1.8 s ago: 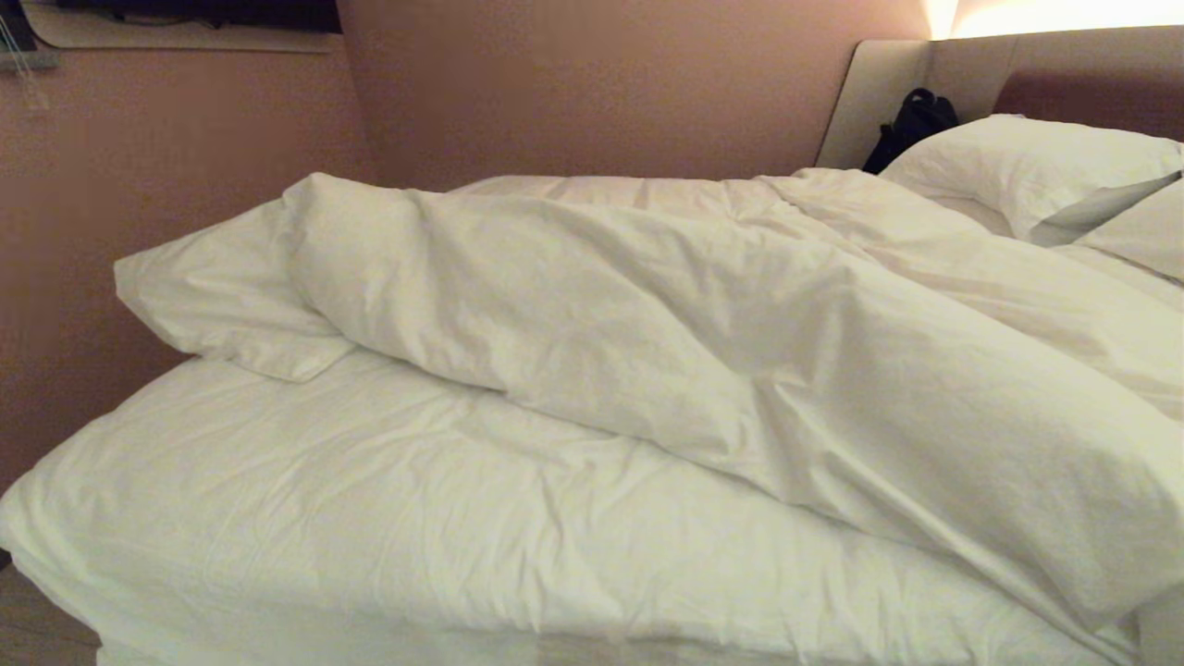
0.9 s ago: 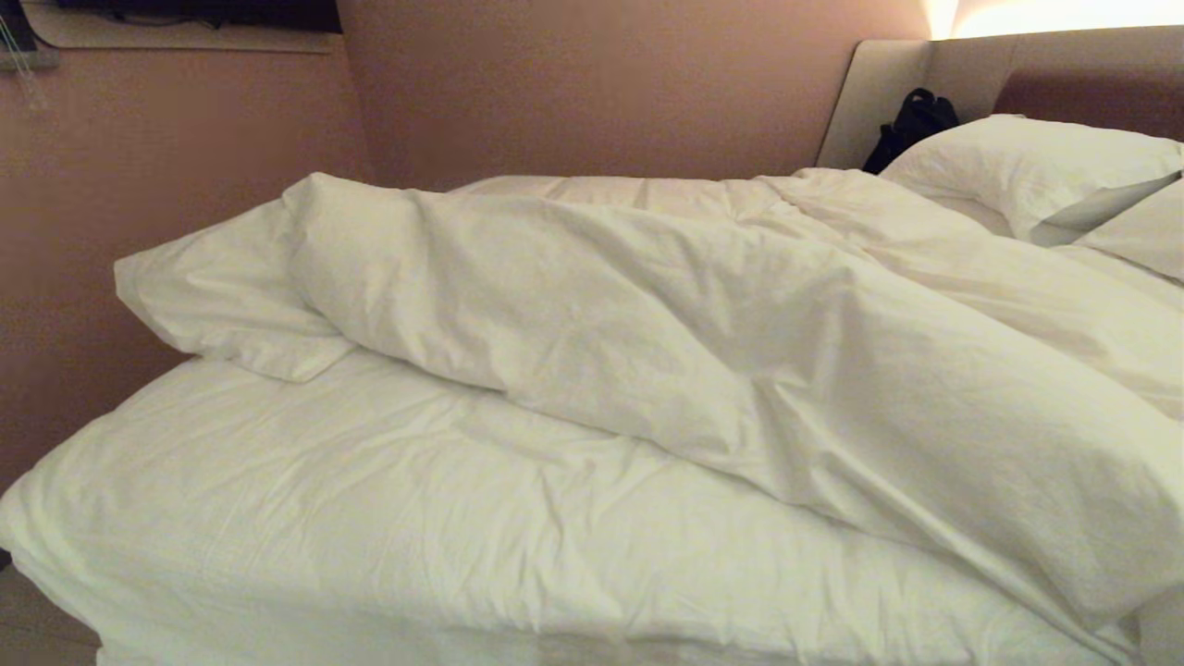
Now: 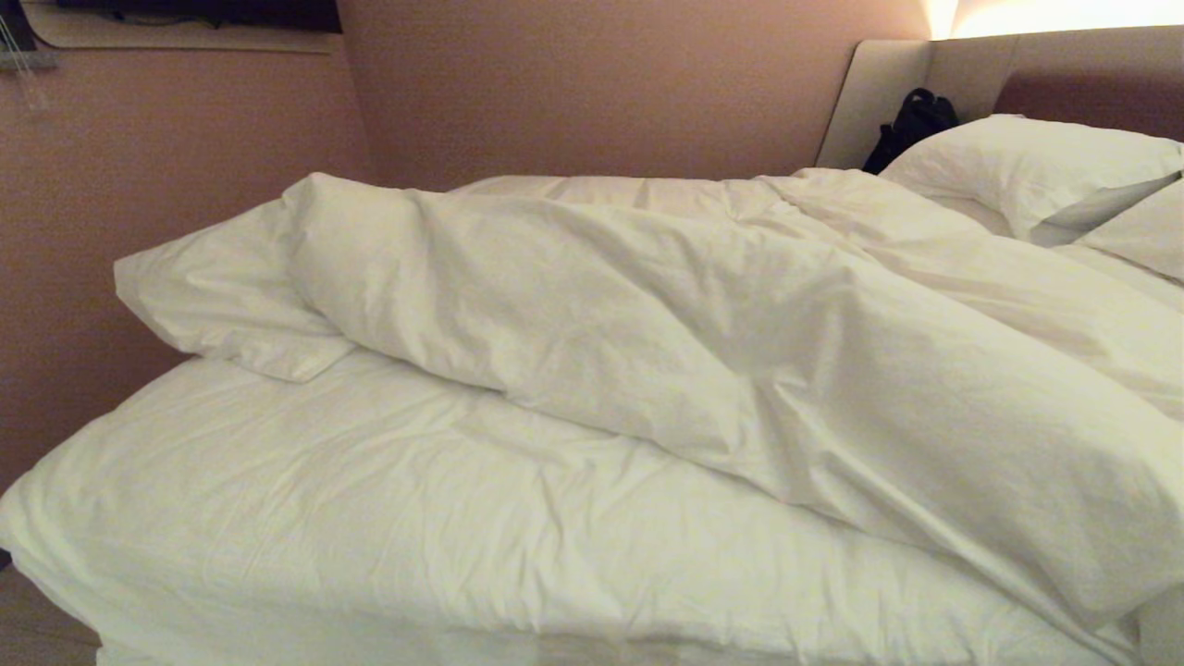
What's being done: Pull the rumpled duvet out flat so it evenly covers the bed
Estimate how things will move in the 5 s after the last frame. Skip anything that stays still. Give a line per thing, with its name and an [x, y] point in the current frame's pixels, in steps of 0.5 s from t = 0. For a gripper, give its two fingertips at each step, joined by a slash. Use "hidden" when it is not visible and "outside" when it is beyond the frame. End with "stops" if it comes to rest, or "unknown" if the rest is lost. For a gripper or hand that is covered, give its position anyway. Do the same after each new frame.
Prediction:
robot's left gripper: outside outside [90, 529]/[93, 528] [289, 349]/[292, 348] [391, 331]/[393, 330] [435, 348]/[436, 347] [439, 351]/[441, 350] [432, 348]/[433, 347] [415, 353]/[448, 331] [412, 372]/[456, 337] [423, 377]/[469, 340]

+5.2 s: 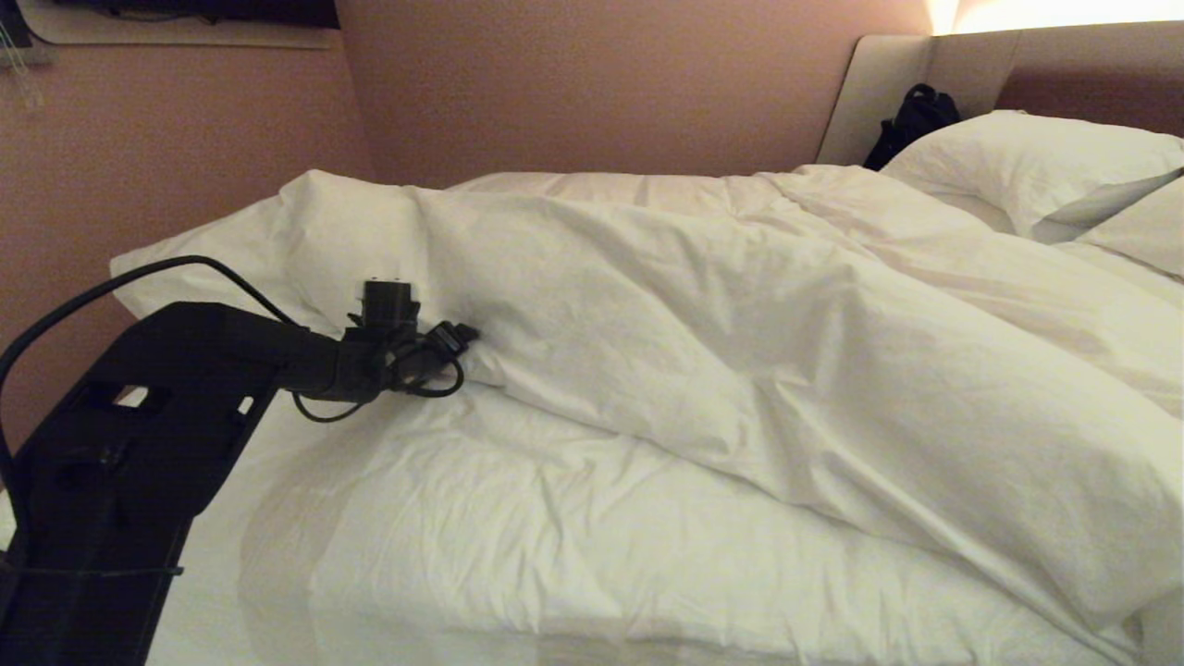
white duvet: [740, 342] [740, 342] [740, 342] [740, 342] [739, 343] [739, 345] [736, 350] [709, 377] [666, 411] [613, 435] [603, 439]
robot's left gripper: [427, 370]/[472, 333] [435, 351]/[479, 312] [443, 355]/[487, 317] [455, 346]/[478, 326] [462, 333]/[465, 331] [449, 334]/[452, 332] [422, 291]/[425, 289] [347, 278]/[351, 275] [209, 348]/[213, 344] [92, 469]/[95, 466] [2, 618]/[5, 616]

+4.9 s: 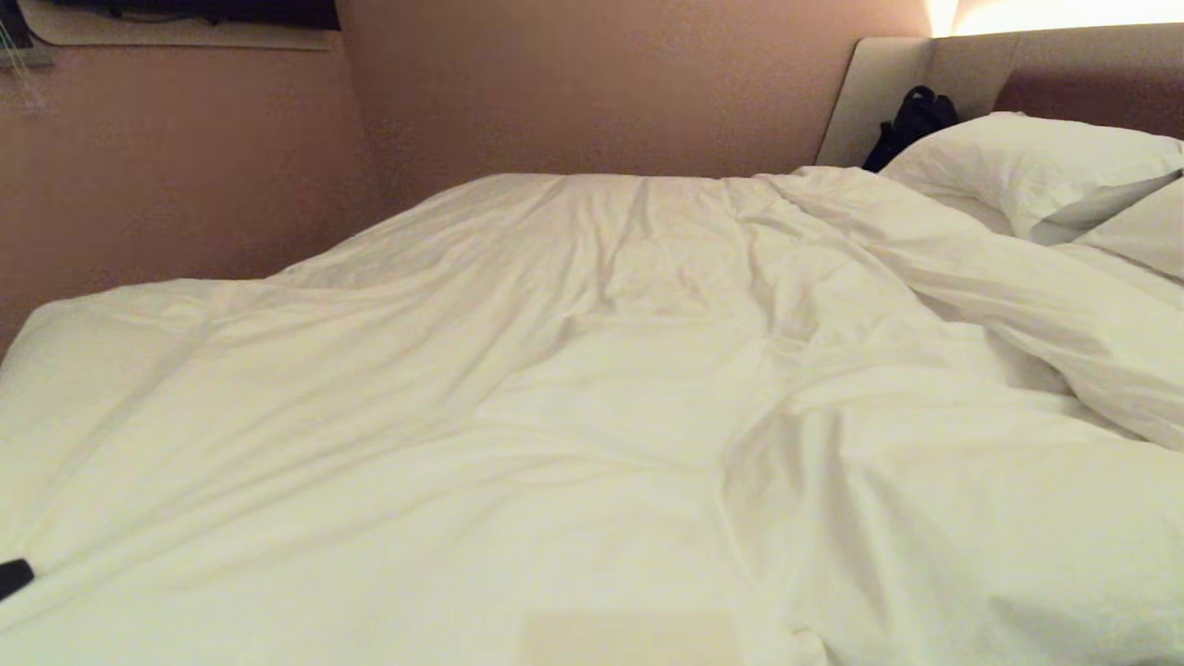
robot's left gripper: [14, 574]/[17, 572] [12, 659]/[15, 657] outside/[27, 664] outside/[43, 664] outside/[3, 629] outside outside outside stops

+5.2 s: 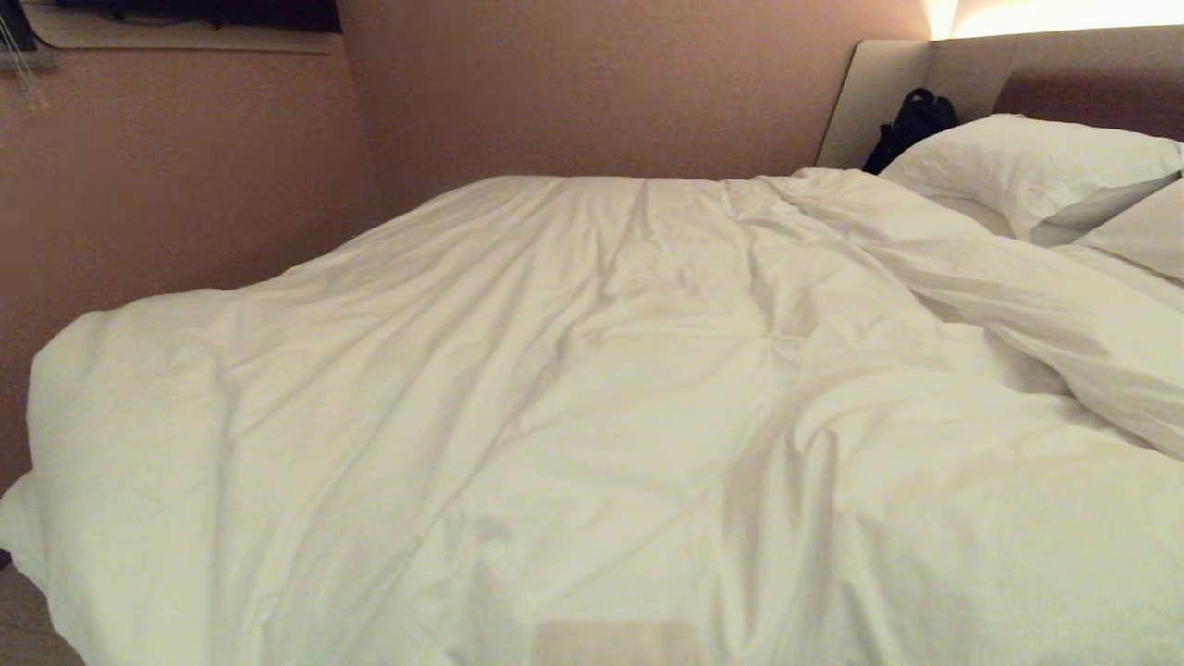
white duvet: [614, 438] [614, 438] [614, 438] [615, 438] [620, 437] [624, 436] [636, 427] [653, 413] [649, 412] [634, 411] [613, 411]

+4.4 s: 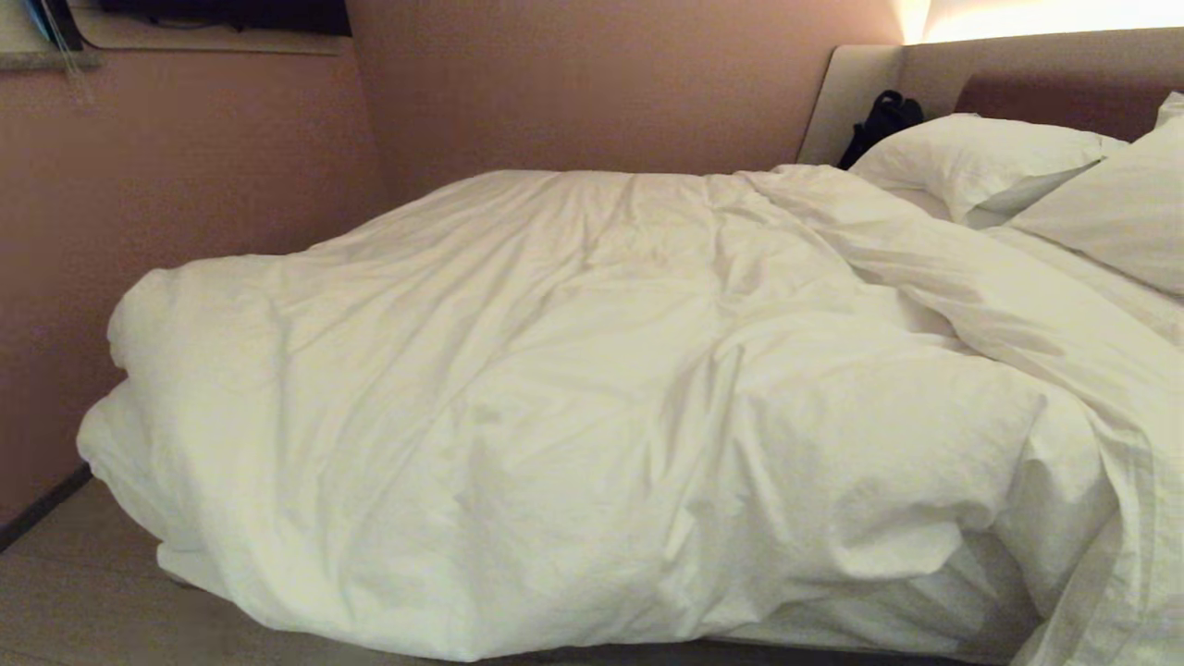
white duvet: [638, 411] [617, 411] [596, 412] [579, 413] stops
robot's right gripper: outside outside outside outside outside outside outside [1176, 532]/[1176, 532] outside outside outside

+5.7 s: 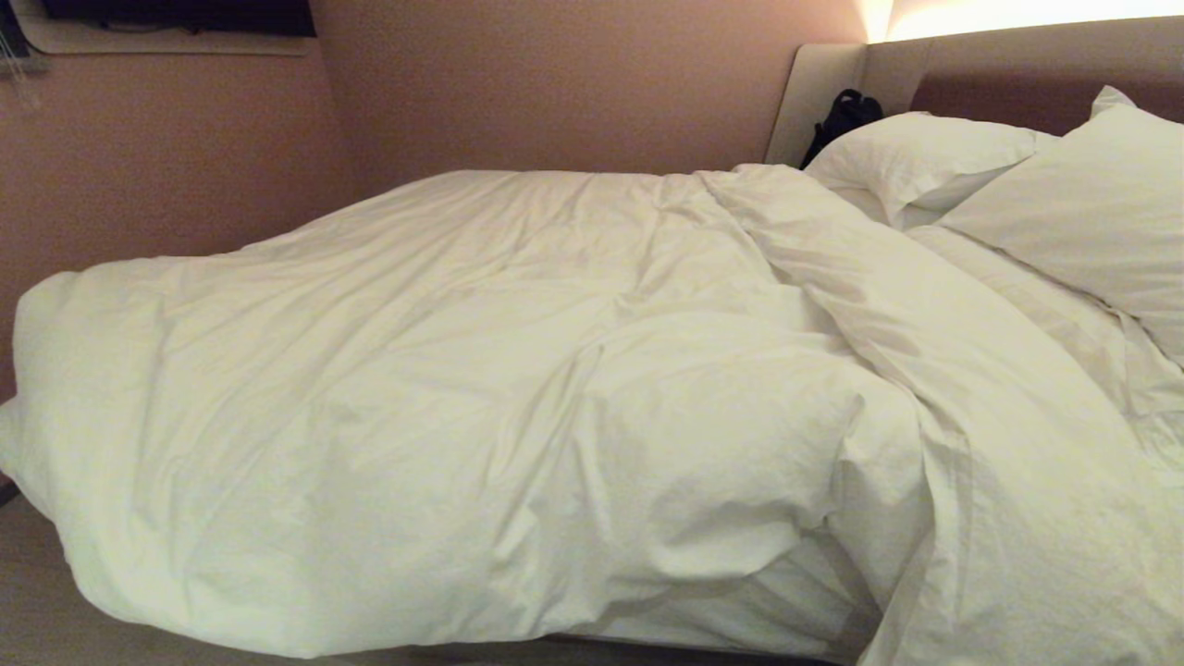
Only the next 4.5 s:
robot's right gripper: outside outside outside outside outside [1175, 557]/outside [1151, 546]/[1167, 575] [1109, 555]/[1122, 583] [1097, 557]/[1107, 583] [1099, 564]/[1103, 576]

